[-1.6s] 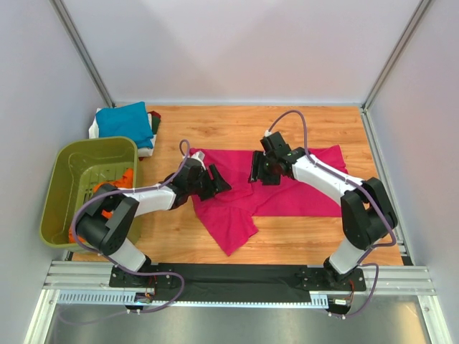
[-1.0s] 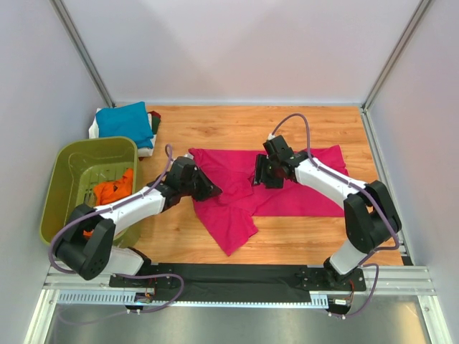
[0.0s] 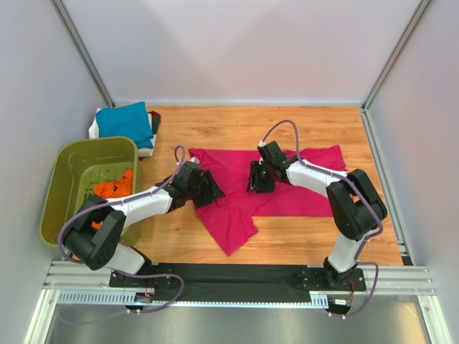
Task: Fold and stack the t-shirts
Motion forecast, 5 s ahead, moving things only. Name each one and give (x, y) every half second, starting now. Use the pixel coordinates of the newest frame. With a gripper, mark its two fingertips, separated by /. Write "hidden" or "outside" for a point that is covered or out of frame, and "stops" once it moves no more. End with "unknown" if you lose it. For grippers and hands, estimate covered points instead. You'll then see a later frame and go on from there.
robot's left gripper: (213, 201)/(224, 195) (215, 202)/(224, 197) (218, 202)/(227, 198) (217, 199)/(227, 196) (222, 198)/(232, 195) (227, 194)/(227, 194) (222, 200)/(228, 197) (223, 203)/(228, 200) (219, 203)/(219, 203) (218, 171)/(230, 167) (227, 153)/(237, 151)
robot's right gripper: (247, 191)/(255, 192) (249, 192)/(251, 192) (249, 187)/(249, 187) (248, 187)/(248, 187) (248, 186)/(248, 186) (248, 185)/(248, 185) (250, 186)/(250, 186) (250, 187)/(250, 187) (252, 191)/(253, 192) (257, 172)/(268, 174) (333, 152)/(341, 160)

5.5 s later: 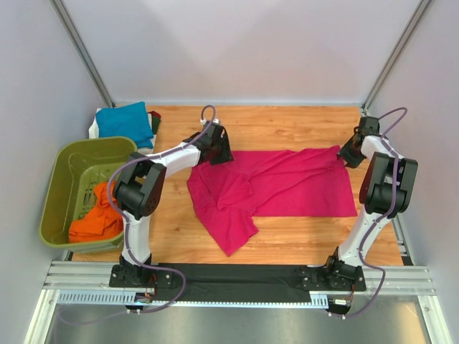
magenta t-shirt: (267, 188) (267, 188) (267, 188) (267, 188) (268, 188) (268, 188) (267, 188) (266, 188) (265, 188) (265, 188) (263, 179)
robot's left gripper: (224, 162)/(233, 159) (224, 163)/(233, 161) (224, 165)/(233, 162) (223, 165)/(232, 162) (223, 165)/(232, 161) (222, 165)/(231, 161) (222, 164)/(231, 160) (220, 164)/(229, 160) (213, 154)/(223, 151) (206, 158)/(215, 155) (203, 155)/(210, 151)
robot's right gripper: (339, 159)/(346, 165) (342, 161)/(348, 166) (345, 164)/(345, 164) (347, 166)/(347, 166) (352, 163)/(352, 163) (355, 159)/(355, 159) (355, 164)/(355, 164) (351, 176)/(353, 178) (340, 149)/(344, 151) (329, 161)/(330, 161) (328, 149)/(329, 149)

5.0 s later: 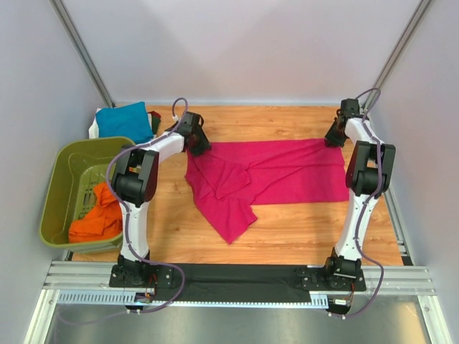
robot's left gripper: (203, 153)/(210, 149) (200, 140)/(210, 137) (187, 187)/(197, 182) (190, 194)/(198, 189) (190, 193)/(197, 189) (192, 191)/(192, 191) (188, 189)/(188, 189) (198, 148)/(211, 144) (256, 169)/(267, 166) (265, 170)/(275, 166) (262, 171)/(271, 166)
robot's right gripper: (327, 146)/(328, 146) (326, 132)/(337, 139) (330, 180)/(343, 189) (336, 193)/(346, 200) (345, 194)/(350, 197) (351, 196)/(351, 196) (351, 204)/(351, 204) (346, 208)/(346, 208) (348, 207)/(348, 207) (350, 202)/(350, 202) (354, 208)/(354, 208)

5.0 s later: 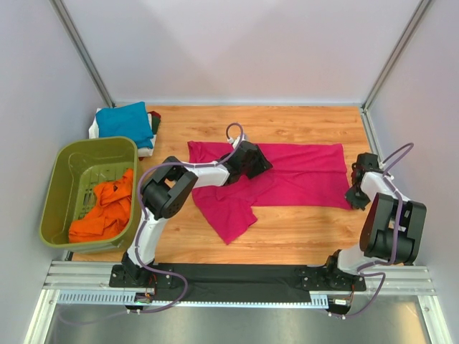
robot's left gripper: (262, 171)/(271, 166) (263, 172)/(272, 168) (267, 170)/(277, 169) (281, 152)/(290, 149) (265, 153)/(273, 148) (260, 150)/(267, 144) (261, 149)/(268, 144) (253, 128)/(263, 125) (200, 189)/(211, 183) (188, 205)/(200, 197) (195, 204)/(203, 200)
robot's right gripper: (354, 208)/(354, 208) (355, 209)/(355, 209) (355, 178)/(361, 183) (346, 197)/(347, 198) (348, 200)/(348, 200) (353, 203)/(353, 203) (351, 195)/(353, 197) (338, 179)/(341, 182) (309, 192)/(311, 193) (295, 197)/(295, 197) (318, 168)/(321, 169)

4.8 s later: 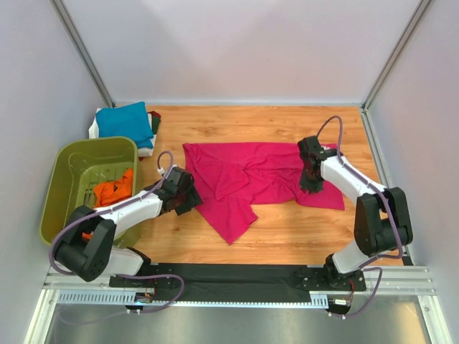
robot's left gripper: (190, 208)/(202, 202) (196, 204)/(199, 202) (186, 210)/(188, 209) (181, 205)/(193, 199) (190, 204)/(195, 202) (190, 207)/(190, 207) (185, 210)/(185, 210) (192, 219)/(205, 214) (198, 238)/(209, 232) (200, 237)/(211, 231) (207, 239)/(218, 232)
robot's right gripper: (306, 192)/(309, 193) (317, 169)/(319, 170) (319, 183)/(321, 184) (320, 181)/(323, 182) (333, 202)/(336, 204) (338, 205)/(341, 207) (341, 203)/(344, 205) (347, 186)/(363, 205) (346, 199)/(357, 214) (349, 203)/(352, 207) (351, 204)/(351, 204)

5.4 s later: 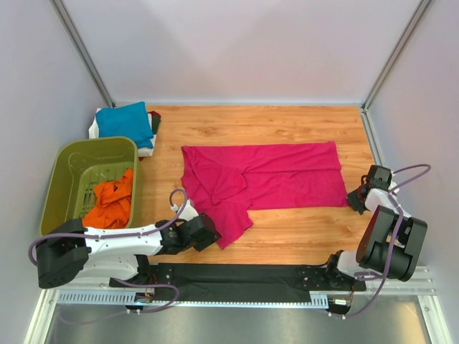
magenta t-shirt: (260, 182) (259, 178) (259, 173) (260, 169) (262, 166) stops
robot's left gripper: (213, 240)/(220, 235) (213, 236)/(213, 236) (206, 204)/(206, 204) (212, 172)/(212, 172) (215, 151)/(215, 151) (217, 145)/(217, 145) (211, 137)/(211, 137) (207, 137)/(207, 137) (207, 142)/(207, 142) (197, 137)/(215, 135) (187, 185)/(204, 180)
robot's right gripper: (350, 204)/(350, 204) (350, 202)/(350, 202) (356, 187)/(356, 187) (356, 175)/(356, 175) (354, 177)/(354, 177) (355, 176)/(355, 176) (352, 163)/(352, 163) (346, 163)/(346, 163) (344, 160)/(345, 161) (340, 160)/(352, 170) (339, 178)/(348, 183)

